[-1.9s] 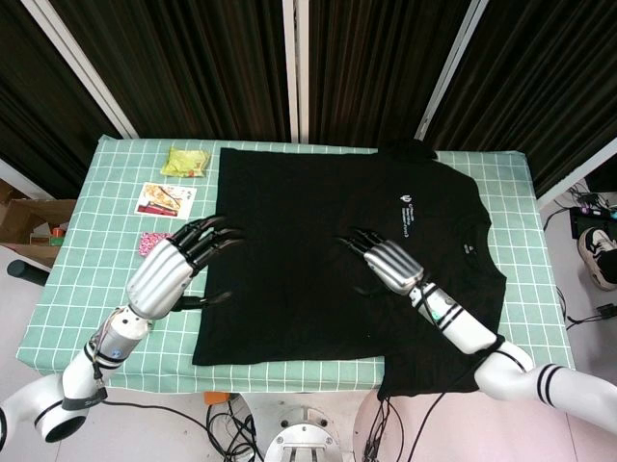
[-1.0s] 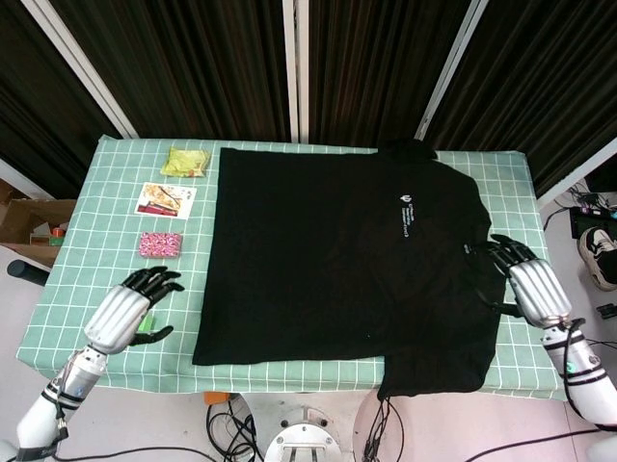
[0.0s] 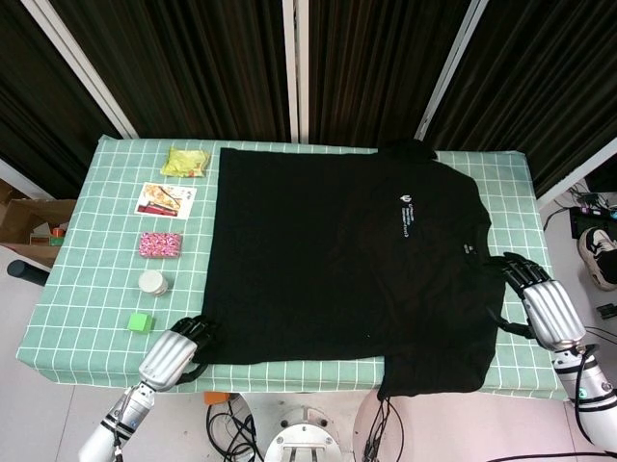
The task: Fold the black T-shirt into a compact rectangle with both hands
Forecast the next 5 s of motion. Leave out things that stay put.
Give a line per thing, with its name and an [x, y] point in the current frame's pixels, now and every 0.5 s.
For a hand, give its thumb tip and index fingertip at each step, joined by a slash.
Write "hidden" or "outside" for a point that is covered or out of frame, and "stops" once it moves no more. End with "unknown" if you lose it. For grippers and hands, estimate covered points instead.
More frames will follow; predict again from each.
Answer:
black T-shirt: [353, 264] [353, 264] [353, 264] [353, 264] [353, 264] [353, 266] [352, 278] [353, 289] [353, 283] [352, 271] [352, 267]
left robot hand: [207, 363]/[218, 338] [211, 357]/[221, 333] [214, 351]/[223, 328] [214, 347]/[223, 325] [213, 344]/[220, 324] [204, 344]/[207, 331] [172, 353]/[174, 343] [161, 355]/[163, 345] [172, 309]/[174, 299] [192, 250]/[194, 241] [200, 222]/[203, 214]
right robot hand: [488, 309]/[484, 263] [491, 313]/[487, 266] [488, 340]/[481, 298] [492, 361]/[483, 323] [492, 357]/[484, 325] [490, 359]/[484, 332] [514, 377]/[510, 346] [522, 384]/[518, 352] [509, 341]/[503, 307] [495, 290]/[485, 256] [489, 266]/[479, 236]

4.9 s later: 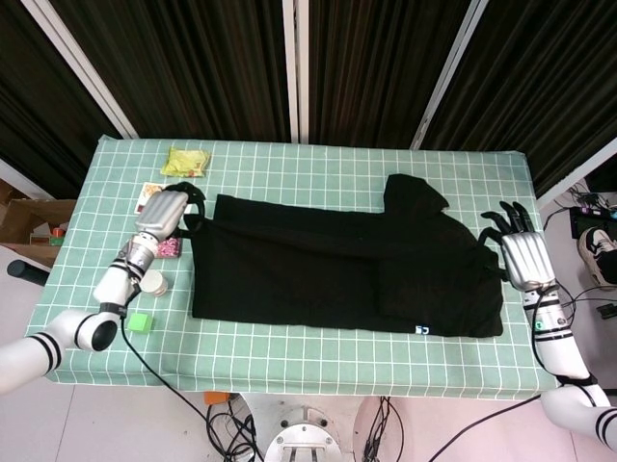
left robot hand: [200, 224]/[202, 217] [202, 215]/[204, 206] [204, 208]/[207, 199] [207, 210]/[211, 196] [201, 222]/[207, 196] [192, 260]/[199, 230] [192, 307]/[199, 281] [209, 311]/[215, 283] [215, 301]/[220, 281] [215, 299]/[219, 284] [215, 302]/[219, 287]
right robot hand: [490, 269]/[480, 238] [485, 257]/[475, 231] [486, 251]/[478, 225] [476, 247]/[468, 223] [473, 239]/[468, 194] [482, 245]/[482, 182] [498, 272]/[502, 209] [504, 291]/[509, 228] [506, 299]/[511, 240] [495, 326]/[491, 285] [483, 327]/[483, 293]

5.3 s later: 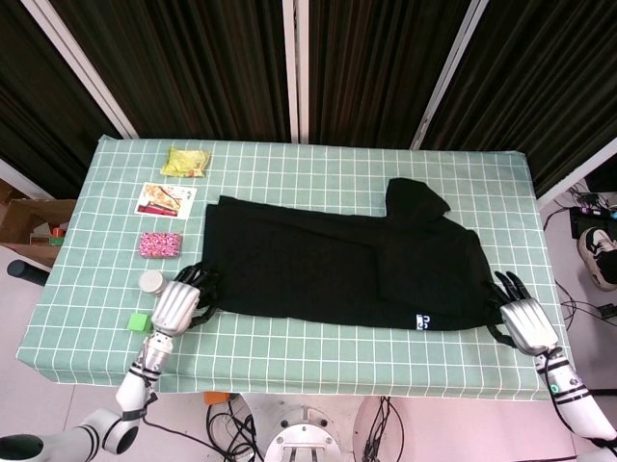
black T-shirt: [352, 265] [354, 295] [353, 301] [353, 301] [353, 301] [353, 301] [353, 301] [353, 300] [353, 300] [351, 303] [347, 307]
left robot hand: [214, 306]/[218, 292] [202, 346]/[203, 328] [193, 335]/[193, 295] [193, 316]/[195, 278] [187, 313]/[187, 276] [189, 317]/[189, 280] [190, 315]/[189, 278] [186, 315]/[184, 279] [186, 316]/[185, 280] [192, 319]/[191, 281] [197, 322]/[198, 284]
right robot hand: [488, 323]/[486, 299] [507, 353]/[499, 311] [516, 344]/[502, 277] [462, 247]/[453, 216] [437, 220]/[430, 197] [453, 241]/[447, 214] [443, 241]/[438, 219] [434, 223]/[427, 208] [423, 213]/[417, 199] [426, 249]/[418, 235] [435, 298]/[423, 281]

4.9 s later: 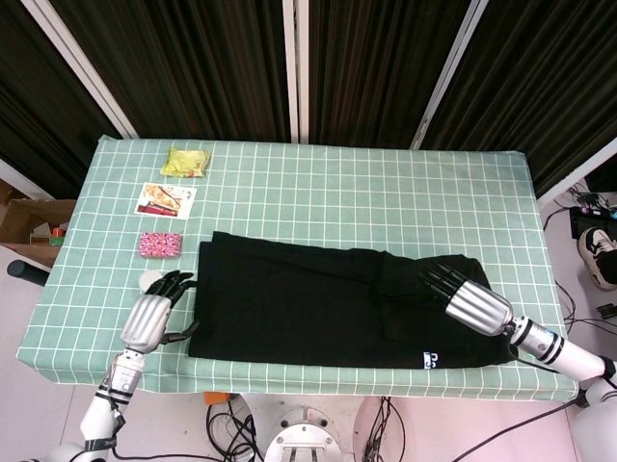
black T-shirt: [347, 307] [347, 307] [347, 307] [347, 307] [347, 307] [347, 307] [347, 307] [335, 306] [292, 299] [315, 300] [346, 301]
left robot hand: [198, 322]/[199, 284] [196, 318]/[198, 281] [177, 302]/[189, 271] [183, 298]/[200, 264] [195, 300]/[214, 263] [207, 299]/[226, 263] [214, 291]/[230, 264] [202, 281]/[217, 262] [161, 268]/[174, 252] [235, 266]/[250, 253] [340, 280]/[353, 265]
right robot hand: [435, 297]/[422, 280] [439, 304]/[429, 290] [483, 300]/[464, 255] [499, 281]/[500, 224] [510, 280]/[517, 221] [510, 286]/[517, 228] [505, 292]/[511, 233] [501, 288]/[510, 231] [499, 284]/[513, 228] [521, 279]/[546, 221] [545, 275]/[582, 218]

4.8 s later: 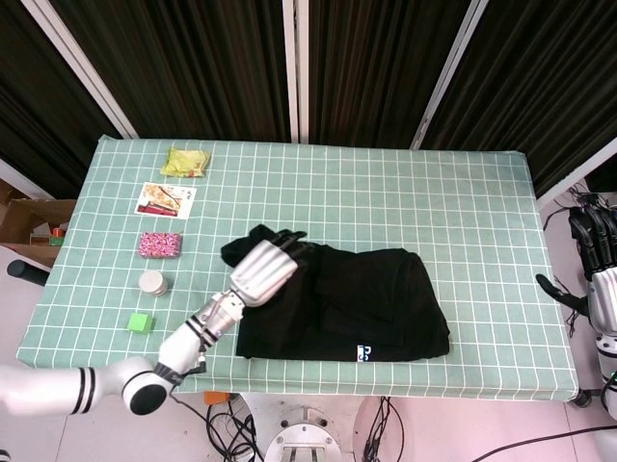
black T-shirt: [335, 299] [358, 303] [364, 301] [363, 302] [363, 302] [363, 302] [363, 302] [363, 302] [363, 302] [363, 302] [372, 300]
left robot hand: [294, 272]/[309, 259] [393, 290]/[402, 272] [424, 288]/[433, 266] [427, 314]/[448, 266] [316, 303]/[333, 252] [223, 296]/[236, 243] [214, 304]/[224, 251] [221, 302]/[231, 250] [208, 301]/[214, 248] [196, 304]/[200, 250] [201, 305]/[207, 252]
right robot hand: [537, 276]/[571, 218] [553, 274]/[595, 218] [554, 273]/[597, 216] [556, 277]/[599, 219] [479, 299]/[489, 257] [415, 321]/[397, 291] [414, 341]/[390, 316] [451, 340]/[432, 311] [429, 280]/[411, 251] [389, 262]/[371, 241] [419, 274]/[406, 255]

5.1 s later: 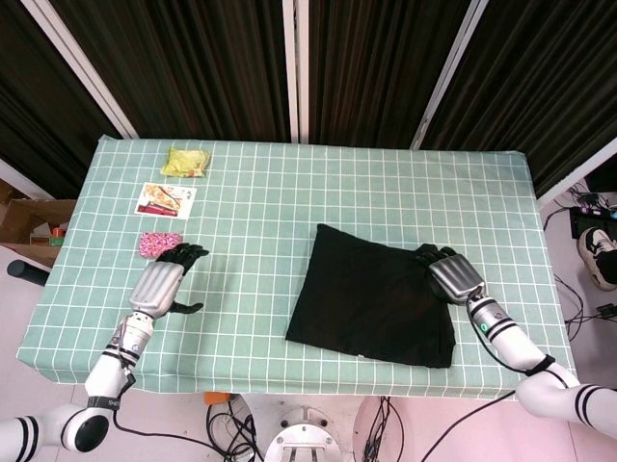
black T-shirt: [374, 299] [378, 296] [379, 295] [376, 295] [386, 293] [389, 289] [362, 286] [359, 286] stops
left robot hand: [202, 305]/[209, 252] [201, 307]/[208, 254] [203, 308]/[209, 255] [202, 308]/[208, 254] [200, 307]/[205, 253] [197, 306]/[202, 252] [192, 307]/[196, 253] [186, 309]/[189, 255] [182, 308]/[184, 254] [176, 305]/[178, 251] [176, 307]/[178, 252]
right robot hand: [428, 277]/[416, 258] [446, 301]/[430, 262] [462, 320]/[441, 284] [449, 318]/[432, 297] [452, 308]/[439, 293] [440, 296]/[427, 279] [349, 285]/[335, 268] [327, 294]/[314, 286] [326, 288]/[295, 267] [371, 306]/[340, 275] [358, 326]/[337, 303]

